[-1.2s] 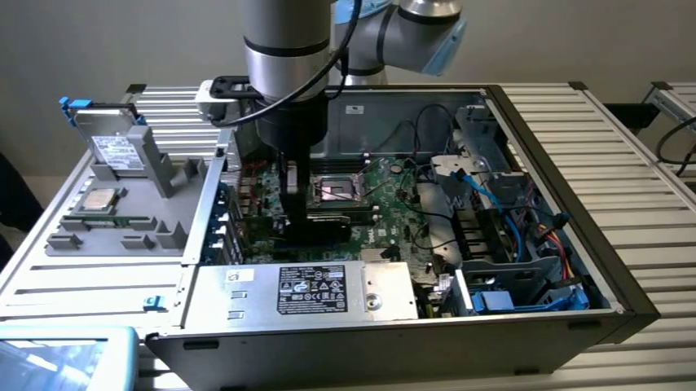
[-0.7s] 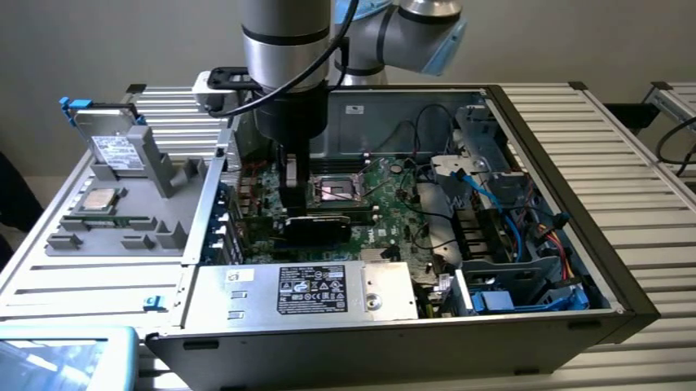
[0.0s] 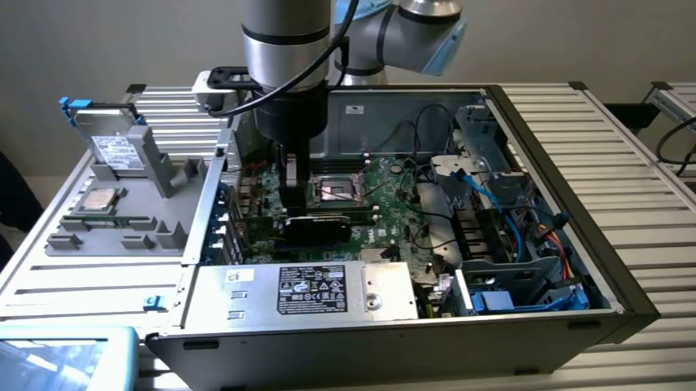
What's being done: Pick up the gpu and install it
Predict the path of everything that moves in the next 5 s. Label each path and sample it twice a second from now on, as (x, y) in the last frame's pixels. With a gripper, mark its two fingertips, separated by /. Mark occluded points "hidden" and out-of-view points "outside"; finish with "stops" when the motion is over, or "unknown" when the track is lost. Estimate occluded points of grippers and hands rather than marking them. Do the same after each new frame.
gripper: (298, 196)/(298, 214) (298, 197)/(298, 213) (298, 203)/(298, 207) (293, 205)/(293, 206) (293, 207)/(293, 207) (293, 209)/(293, 210) (292, 209)/(292, 210) (289, 210)/(289, 211) (289, 213)/(289, 214) stops

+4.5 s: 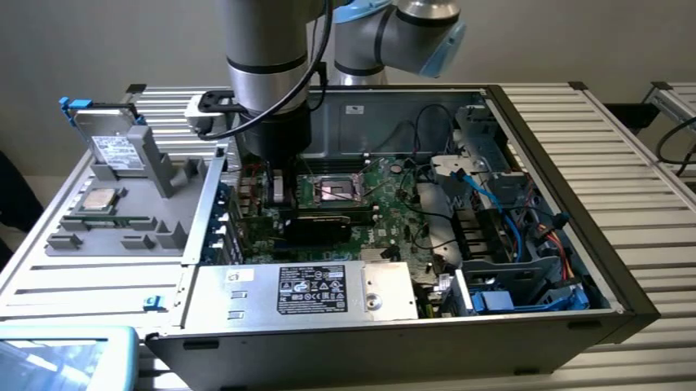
gripper: (290, 214)/(290, 215) (290, 217)/(290, 218) (292, 212)/(292, 213) (304, 212)/(303, 213) (302, 213)/(302, 214) (303, 214)/(303, 215) (305, 215)/(305, 216) (306, 216)/(306, 217) (306, 218)/(306, 219) (306, 211)/(306, 212) (305, 204)/(305, 205)

